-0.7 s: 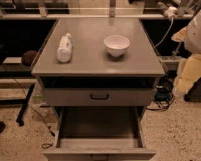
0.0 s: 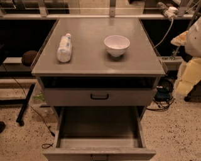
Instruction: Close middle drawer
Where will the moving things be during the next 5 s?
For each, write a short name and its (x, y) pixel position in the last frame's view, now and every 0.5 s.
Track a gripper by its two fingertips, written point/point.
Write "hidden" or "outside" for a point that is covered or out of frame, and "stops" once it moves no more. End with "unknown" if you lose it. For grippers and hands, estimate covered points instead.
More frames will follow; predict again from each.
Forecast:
robot gripper with yellow fingers: (171, 42)/(177, 97) (164, 63)/(166, 115) (156, 84)/(155, 134) (149, 105)/(146, 148) (141, 125)/(140, 153) (133, 146)/(135, 159) (130, 157)/(132, 160) (128, 160)/(131, 160) (126, 160)/(129, 160) (126, 158)/(128, 160) (126, 157)/(128, 160)

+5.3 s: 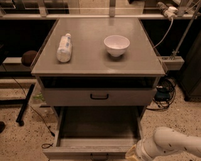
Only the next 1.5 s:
gray drawer with black handle: (99, 131) (99, 128) (99, 124) (99, 120)
robot gripper with yellow fingers: (126, 156)/(127, 160) (124, 152)/(125, 156) (123, 146)/(123, 152) (122, 140)/(121, 149)

